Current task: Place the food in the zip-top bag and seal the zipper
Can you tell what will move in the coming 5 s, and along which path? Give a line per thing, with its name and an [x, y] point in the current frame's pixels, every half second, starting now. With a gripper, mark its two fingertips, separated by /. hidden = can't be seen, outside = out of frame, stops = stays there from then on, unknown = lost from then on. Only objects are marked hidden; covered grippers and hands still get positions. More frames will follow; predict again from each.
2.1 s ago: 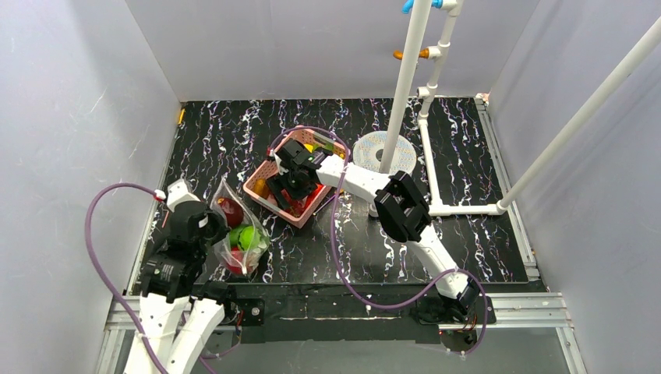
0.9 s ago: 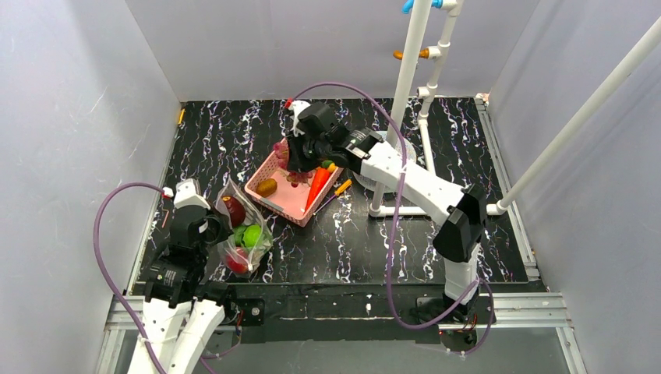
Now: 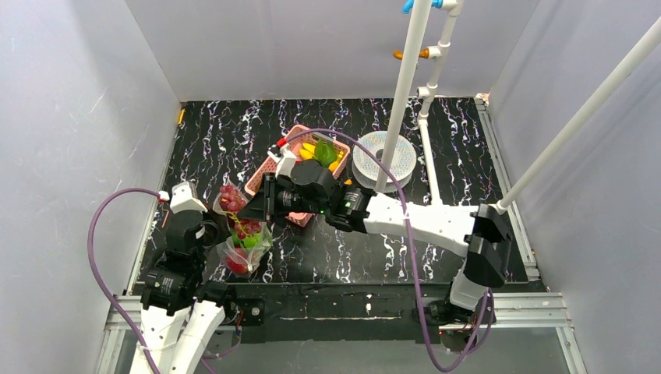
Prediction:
bunch of red grapes: [239, 210] [240, 217] [243, 225] stops
brown kiwi-like fruit: hidden hidden hidden hidden [265, 187] [265, 187] [265, 187] [268, 184] [271, 180] [283, 174] [274, 177]
robot's right gripper: [239, 213]/[242, 213] [240, 216]/[245, 216] [233, 216]/[252, 213] [248, 198]/[271, 183] [276, 157]/[305, 143] [271, 175]/[295, 164] [260, 180]/[281, 175] [261, 183]/[272, 182] [269, 175]/[278, 175] [282, 168]/[292, 165] [274, 170]/[285, 163]

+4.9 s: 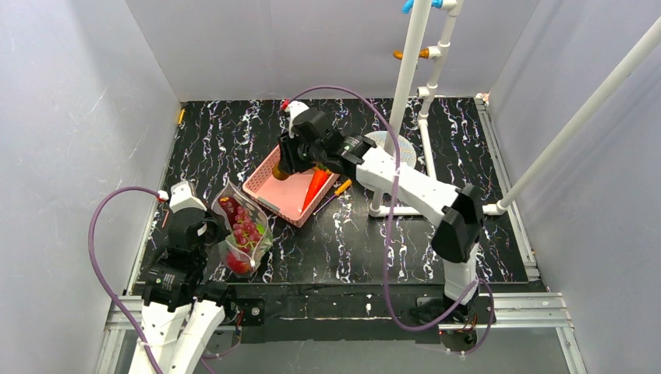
brown kiwi-like fruit: [281, 170] [247, 204] [243, 208] [243, 210] stops
red chili pepper: hidden [303, 165] [301, 165] [301, 165] hidden hidden hidden hidden hidden hidden [283, 164]
orange carrot: [315, 187] [315, 187] [315, 187] hidden hidden [313, 189] [312, 190] [312, 190] [307, 190] [302, 191] [302, 191]
robot's right gripper: [280, 166]/[291, 162] [249, 202]/[259, 192] [234, 205]/[257, 181] [233, 204]/[257, 177] [230, 207]/[255, 181] [272, 167]/[298, 147] [297, 180]/[307, 157] [297, 173]/[304, 152] [302, 164]/[304, 158] [300, 150]/[303, 144] [284, 162]/[290, 157]

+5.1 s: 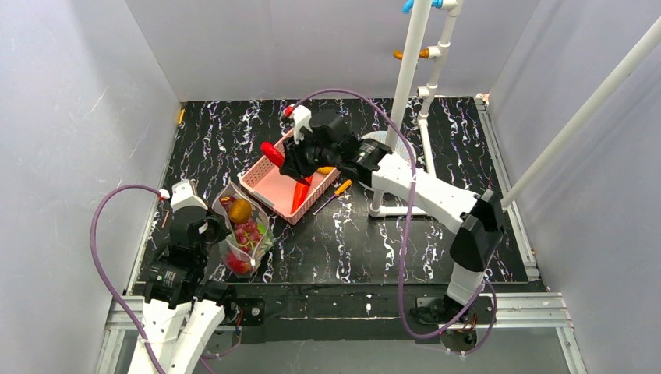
clear zip-top bag: [242, 229] [242, 229] [242, 229] [241, 229] [241, 229] [241, 229] [241, 229] [241, 229] [239, 228] [244, 221] [266, 214]
brown kiwi-like fruit: [239, 212] [239, 212] [238, 212] [237, 212] [238, 211] hidden hidden hidden [237, 208] [241, 210] [264, 226]
red chili pepper: [283, 164] [261, 196] [253, 211] [247, 217] [241, 223] [235, 212] [234, 217] [233, 218] [231, 217] [232, 213] [253, 207]
round red fruit: [239, 261] [239, 261] [239, 262] [240, 262] [240, 262] [240, 262] [240, 262] [240, 262] [240, 262] [262, 248] [309, 222]
dark red fruit: [231, 209] [231, 209] [230, 209] [228, 209] [226, 209] [225, 209] [225, 209] [225, 209] [223, 208] [216, 205] hidden
light green round fruit: [255, 233] [255, 233] [255, 233] [255, 233] hidden [255, 231] [255, 231] [255, 231] [254, 230] [263, 222] [292, 214]
robot's left gripper: [221, 216]/[221, 216] [221, 216]/[221, 216] [221, 216]/[221, 216] [221, 216]/[221, 216] [220, 216]/[220, 216] [220, 216]/[220, 216] [220, 216]/[220, 216] [220, 216]/[220, 216] [220, 216]/[220, 216] [210, 200]/[210, 200] [244, 230]/[244, 230]
robot's right gripper: [281, 170]/[287, 165] [253, 201]/[256, 204] [248, 211]/[253, 215] [239, 210]/[245, 214] [236, 221]/[242, 223] [227, 209]/[234, 211] [225, 219]/[246, 216] [248, 206]/[278, 189] [259, 223]/[267, 218] [257, 189]/[257, 189] [256, 206]/[256, 206]

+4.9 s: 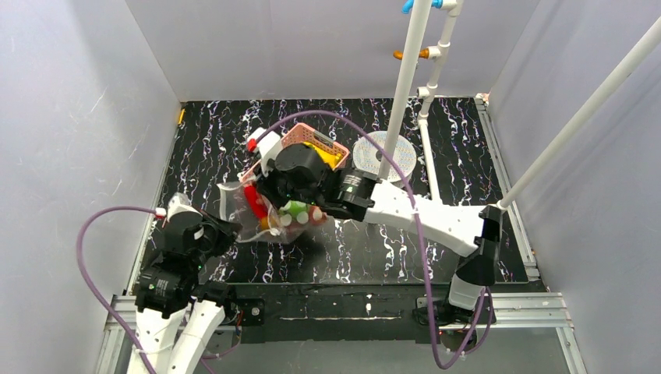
clear zip-top bag: [268, 211] [259, 222] [241, 230] [262, 235] [262, 237] [261, 237] [260, 237] [256, 237] [266, 239] [276, 239] [279, 238]
bunch of red grapes: hidden hidden hidden [263, 229] [266, 228] [263, 228] [262, 228] [260, 229] [266, 242] [276, 251] [280, 250]
brown kiwi-like fruit: [266, 221] [256, 240] [247, 254] [265, 249] [264, 254] [264, 256] [263, 257] [262, 256] [275, 249] [290, 243] [297, 239]
red chili pepper: [255, 205] [247, 215] [236, 217] [255, 225] [257, 224] [255, 225] [254, 226] [250, 227] [259, 238] [272, 246] [278, 247]
round red fruit: [314, 215] [296, 243] [265, 263] [277, 267] [265, 270] [265, 271] [264, 272] [264, 272] [280, 268] [298, 260] [306, 254]
light green round fruit: [294, 210] [284, 226] [251, 237] [274, 238] [275, 239] [270, 243] [268, 245] [266, 244] [280, 239] [295, 231] [300, 226]
robot's left gripper: [240, 227]/[240, 227] [244, 222]/[244, 222] [231, 220]/[231, 220] [249, 217]/[249, 217] [249, 217]/[249, 217] [249, 221]/[249, 221] [247, 222]/[247, 222] [246, 223]/[246, 223] [217, 217]/[238, 209] [267, 195]/[284, 212] [298, 204]/[307, 227]
robot's right gripper: [258, 189]/[258, 189] [249, 208]/[249, 208] [241, 213]/[242, 211] [249, 204]/[255, 196] [277, 221]/[294, 198] [274, 244]/[292, 222] [269, 253]/[284, 232] [276, 242]/[278, 240] [286, 222]/[286, 221] [302, 220]/[302, 219] [307, 215]/[307, 214]

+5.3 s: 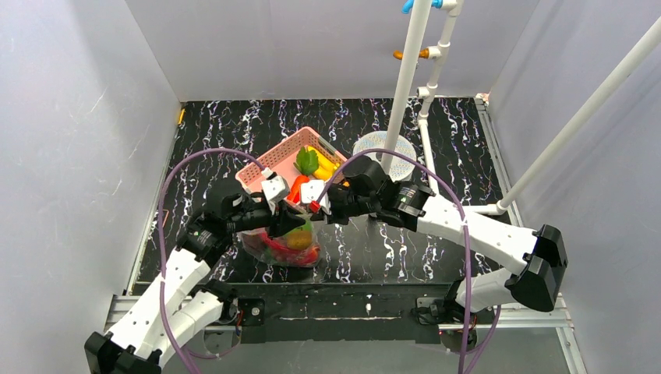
clear zip-top bag: [280, 238] [282, 237] [282, 237] [282, 237] [282, 237] [282, 237] [281, 237] [280, 236] [280, 236] [283, 235] [295, 233]
bunch of red grapes: [281, 250] [282, 250] [282, 250] [282, 250] [282, 250] [282, 250] [282, 250] [281, 248] [280, 246] [282, 244] [295, 241]
brown kiwi-like fruit: [299, 239] [295, 235] [295, 235] [295, 236] [295, 238] [295, 238] [295, 237] [294, 238] [295, 239] [301, 237] [314, 232]
red chili pepper: [279, 247] [286, 247] [286, 247] [286, 248] [286, 249] [286, 249] [282, 248] [277, 246] [276, 246] [283, 247] [296, 245]
round red fruit: [307, 254] [307, 252] [307, 252] [307, 252] [307, 252] [307, 252] [307, 252] [308, 248] [310, 245] [313, 243] [325, 240]
dark red fruit: [254, 242] [255, 243] [255, 243] [255, 243] [255, 243] [255, 243] [255, 243] [256, 240] [258, 238] [262, 241] [276, 246]
robot's left gripper: [304, 216]/[304, 218] [296, 212]/[296, 212] [296, 217]/[296, 217] [297, 219]/[297, 219] [297, 220]/[297, 220] [297, 220]/[297, 220] [293, 212]/[298, 220] [307, 189]/[315, 209] [314, 204]/[316, 211] [314, 205]/[315, 206] [301, 211]/[302, 212]
robot's right gripper: [310, 217]/[310, 216] [313, 223]/[321, 197] [309, 225]/[315, 200] [303, 220]/[306, 204] [301, 219]/[303, 204] [304, 224]/[306, 209] [306, 216]/[306, 216] [304, 213]/[304, 213] [307, 218]/[307, 218] [309, 215]/[309, 215] [326, 208]/[326, 208]

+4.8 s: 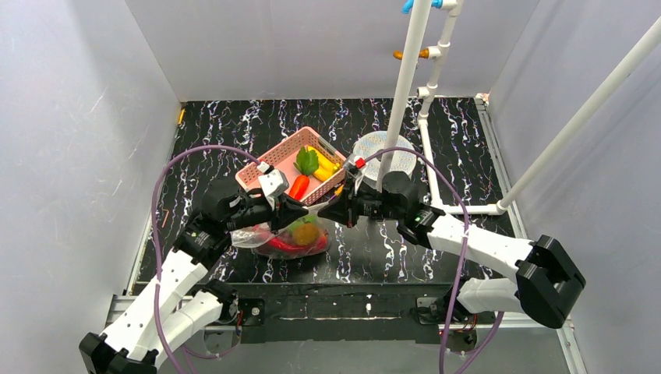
clear zip-top bag: [286, 233] [308, 232] [325, 232] [329, 234] [324, 239] [331, 226] [339, 220] stops
bunch of red grapes: [286, 242] [307, 240] [323, 240] [327, 241] [322, 247] [330, 235] [341, 223] stops
brown kiwi-like fruit: [305, 233] [329, 231] [348, 230] [353, 233] [349, 244] [358, 230] [365, 229] [359, 237] stops
red chili pepper: [290, 246] [306, 244] [320, 243] [324, 244] [317, 249] [328, 226] [345, 212] stops
round red fruit: [317, 241] [338, 239] [353, 239] [357, 243] [355, 255] [351, 255] [342, 254] [334, 254] stops
dark red fruit: [268, 246] [289, 247] [306, 246] [309, 247] [302, 252] [303, 235] [311, 218] [315, 212] stops
light green round fruit: [304, 224] [320, 223] [336, 224] [341, 227] [340, 234] [346, 223] [353, 229] stops
dark green vegetable: hidden hidden [328, 253] [327, 255] [324, 262] [323, 252] [320, 238] [318, 232] stops
robot's left gripper: [307, 207]/[307, 208] [291, 218]/[292, 220] [283, 229]/[284, 230] [278, 233]/[279, 234] [276, 226]/[277, 227] [263, 209]/[283, 223] [251, 208]/[275, 221] [245, 206]/[274, 219] [212, 191]/[245, 203] [147, 190]/[189, 200] [146, 190]/[188, 199]
robot's right gripper: [318, 211]/[318, 211] [343, 200]/[343, 200] [366, 200]/[366, 200] [372, 206]/[372, 206] [363, 221]/[363, 221] [379, 213]/[379, 213] [387, 224]/[387, 224] [376, 242]/[384, 243] [391, 200]/[421, 198] [456, 172]/[492, 172] [470, 169]/[508, 171]

